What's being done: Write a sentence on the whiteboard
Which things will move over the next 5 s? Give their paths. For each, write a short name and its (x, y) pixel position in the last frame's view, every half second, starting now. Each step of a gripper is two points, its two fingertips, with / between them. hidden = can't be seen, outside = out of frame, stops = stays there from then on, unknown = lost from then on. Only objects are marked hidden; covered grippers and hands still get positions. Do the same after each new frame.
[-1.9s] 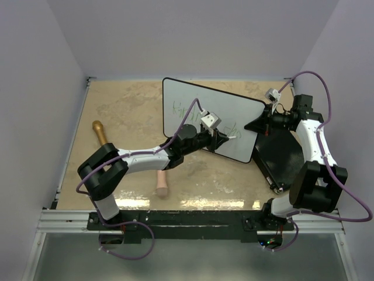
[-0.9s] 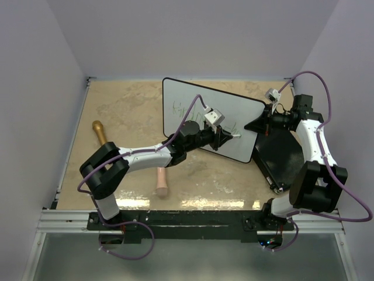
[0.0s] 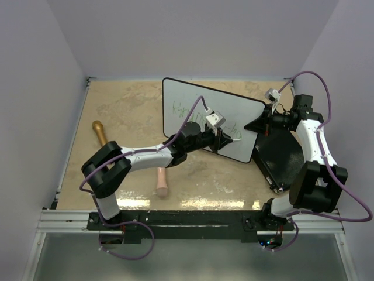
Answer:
white marker pen: (234, 139) (227, 140) (220, 145) (222, 145) (224, 142) (229, 139) (234, 134) (236, 136) stops
robot's left gripper: (231, 138)/(232, 139) (223, 139)/(224, 140) (217, 143)/(218, 145) (218, 144)/(219, 145) (221, 143)/(222, 144) (225, 140)/(226, 141) (230, 134)/(231, 135) (233, 135)/(234, 136) stops

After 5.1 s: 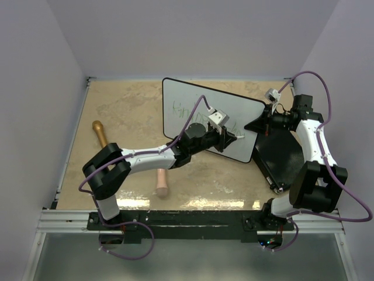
robot's left gripper: (235, 136)/(236, 137) (237, 134)/(238, 135) (237, 137)/(238, 138) (235, 142)/(236, 143) (236, 140)/(237, 141) (236, 141)/(237, 142) (236, 143)/(237, 144) (237, 142)/(238, 143) (242, 138)/(243, 139) stops

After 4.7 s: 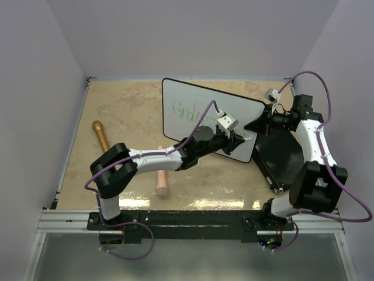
white marker pen: (246, 139) (244, 139) (242, 139) (242, 141) (244, 141) (246, 140) (244, 140) (237, 140) (230, 140) (213, 141) (188, 143)
robot's left gripper: (243, 138)/(244, 139) (241, 137)/(242, 138) (238, 138)/(239, 139) (238, 140)/(239, 141) (241, 139)/(242, 140) (243, 137)/(244, 138) (242, 140)/(243, 141) (237, 146)/(238, 147) (231, 143)/(232, 144) (201, 133)/(202, 134) (178, 146)/(179, 147)

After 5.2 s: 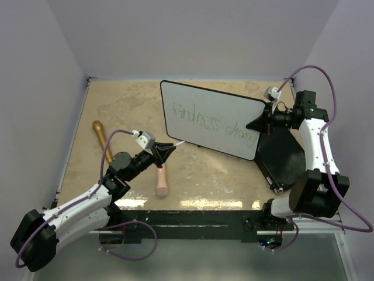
white marker pen: (178, 144) (174, 146) (172, 147) (170, 148) (173, 151) (175, 151) (175, 150) (174, 150) (174, 150) (173, 150) (169, 147)
robot's left gripper: (174, 145)/(175, 146) (170, 146)/(172, 147) (166, 148)/(167, 149) (166, 148)/(167, 149) (169, 151)/(170, 152) (171, 152)/(172, 153) (171, 151)/(172, 152) (170, 151)/(171, 151) (170, 150)/(171, 151) (169, 150)/(170, 151) (166, 148)/(168, 149)

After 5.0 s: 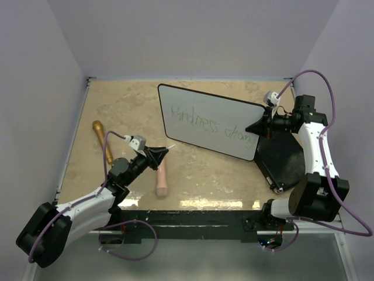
white marker pen: (169, 148) (167, 144) (167, 142) (171, 130) (168, 128) stops
robot's left gripper: (166, 148)/(167, 149) (162, 145)/(163, 145) (163, 143)/(164, 143) (168, 130)/(170, 131) (165, 128)/(166, 129) (163, 127)/(164, 128) (164, 128)/(165, 128) (166, 128)/(167, 129) (167, 128)/(168, 128) (164, 126)/(165, 126) (163, 128)/(164, 128)

